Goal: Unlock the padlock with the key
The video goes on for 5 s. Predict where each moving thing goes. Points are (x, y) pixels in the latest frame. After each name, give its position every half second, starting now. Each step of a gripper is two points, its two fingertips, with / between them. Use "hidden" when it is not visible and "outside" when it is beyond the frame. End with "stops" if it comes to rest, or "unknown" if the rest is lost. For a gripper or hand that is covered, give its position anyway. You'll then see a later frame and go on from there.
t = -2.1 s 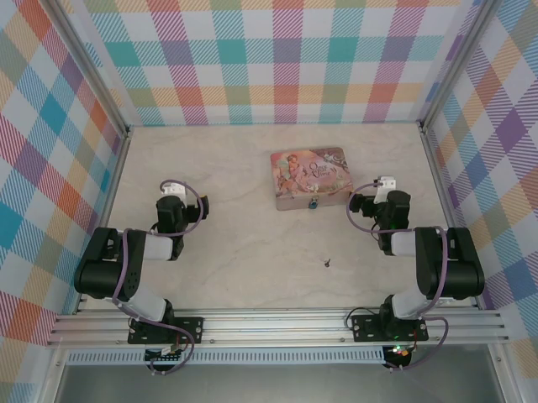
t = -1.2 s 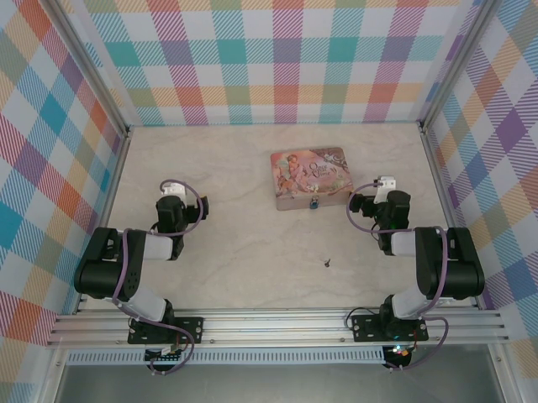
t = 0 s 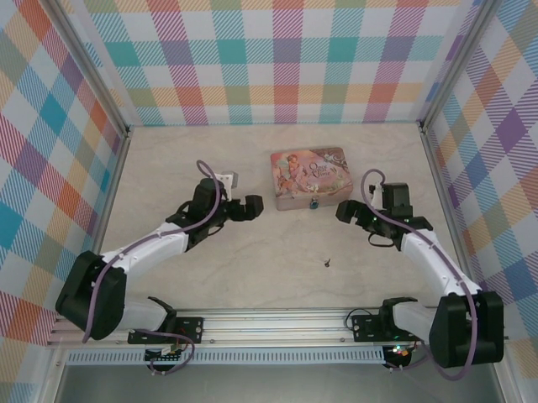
pink illustrated tin box: (312, 179) (312, 179) (312, 179) (299, 181) (289, 182) (288, 185) (284, 190) (281, 194) stops
small blue padlock: (314, 203) (314, 203) (314, 203) (297, 205) (284, 207) (282, 209) (278, 214) (276, 219) stops
robot's left gripper: (235, 200)/(260, 201) (238, 200)/(264, 200) (228, 196)/(255, 196) (221, 197)/(249, 197) (216, 198)/(245, 199) (223, 181)/(247, 175) (247, 186)/(266, 179) (242, 203)/(263, 198) (221, 188)/(247, 185) (214, 193)/(241, 190) (214, 193)/(241, 190)
robot's right gripper: (340, 211)/(364, 220) (336, 190)/(362, 195) (326, 182)/(349, 186) (306, 201)/(328, 201) (302, 205)/(325, 205) (304, 193)/(328, 196) (297, 187)/(320, 192) (294, 206)/(317, 210) (318, 226)/(340, 231) (320, 262)/(333, 264) (324, 264)/(331, 265)

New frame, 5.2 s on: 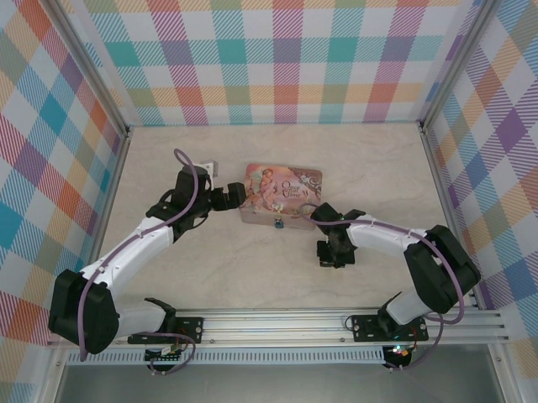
robot's left gripper: (214, 193)/(241, 190) (214, 193)/(241, 190) (213, 194)/(240, 191) (227, 189)/(247, 181) (250, 188)/(263, 180) (268, 191)/(275, 186) (271, 191)/(276, 187) (273, 188)/(273, 188) (265, 180)/(265, 180) (268, 183)/(268, 183) (271, 182)/(271, 182)
robot's right gripper: (326, 264)/(331, 265) (325, 260)/(326, 260) (324, 250)/(325, 250) (305, 212)/(306, 212) (287, 192)/(287, 192) (279, 195)/(279, 195) (277, 195)/(277, 195) (276, 196)/(277, 194) (289, 194)/(304, 177) (291, 186)/(295, 177) (281, 194)/(281, 186)

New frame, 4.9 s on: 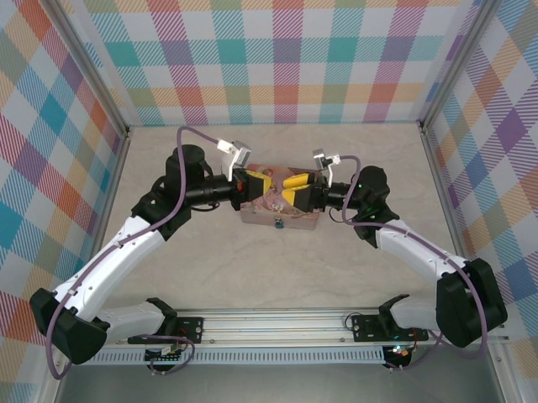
small metal key: (272, 185) (273, 186) (273, 186) (276, 187) (287, 197) (300, 204) stops
robot's left gripper: (270, 182)/(271, 182) (271, 182)/(271, 182) (272, 182)/(272, 182) (262, 174)/(272, 181) (237, 179)/(259, 185) (249, 217)/(271, 225) (265, 225)/(285, 234) (264, 221)/(281, 227) (268, 219)/(283, 223) (275, 218)/(286, 220) (278, 218)/(284, 219)
robot's right gripper: (283, 193)/(284, 184) (274, 193)/(273, 187) (273, 190)/(273, 188) (276, 189)/(276, 188) (291, 204)/(292, 204) (304, 202)/(304, 202) stops

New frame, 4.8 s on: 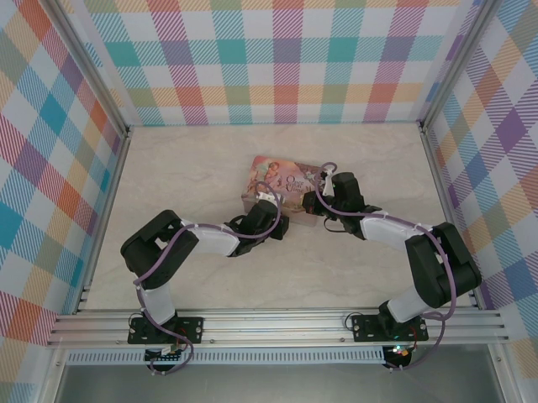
pink illustrated tin box: (283, 191) (284, 190) (289, 189) stops
small metal key: (300, 200) (302, 201) (312, 221) (304, 233) (304, 228) (306, 222) (306, 220) (306, 219) (305, 218) (303, 216) (301, 215)
robot's left gripper: (278, 218)/(285, 219) (279, 218)/(285, 219) (286, 217)/(291, 217) (290, 220)/(294, 219) (293, 215)/(297, 214) (295, 211)/(299, 209) stops
robot's right gripper: (302, 199)/(303, 199) (303, 197)/(304, 198) (315, 224)/(315, 224) (307, 236)/(307, 236) (305, 232)/(306, 232) (309, 225)/(309, 225) (308, 222)/(308, 222) (308, 222)/(308, 222) (307, 220)/(308, 220) (306, 219)/(306, 218) (302, 219)/(303, 219)

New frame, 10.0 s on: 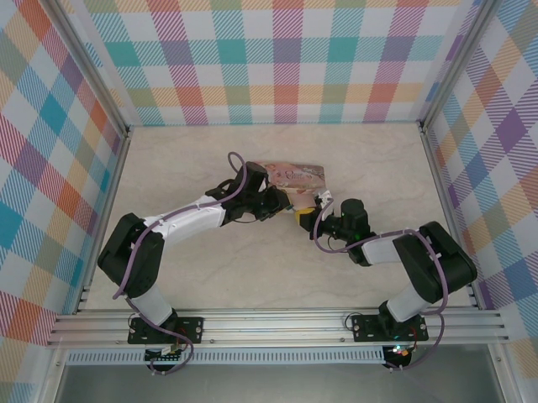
small blue padlock: (289, 207) (289, 207) (290, 205) (289, 204) (286, 209) (282, 215) (279, 221) stops
small metal key: (293, 211) (293, 210) (293, 207) (291, 207) (289, 212) (286, 219) (283, 226) stops
robot's left gripper: (286, 207)/(289, 205) (286, 207)/(289, 205) (287, 206)/(290, 204) (286, 204)/(289, 202) (285, 213)/(289, 210) (278, 211)/(291, 203) (263, 223)/(275, 214) (265, 225)/(274, 216) (268, 227)/(274, 220) (275, 228)/(280, 222) (276, 227)/(280, 222)
robot's right gripper: (296, 213)/(296, 213) (296, 213)/(296, 213) (295, 210)/(295, 210) (292, 208)/(293, 208) (293, 217)/(294, 217) (293, 223)/(293, 223) (287, 229)/(287, 229) (283, 228)/(283, 228) stops

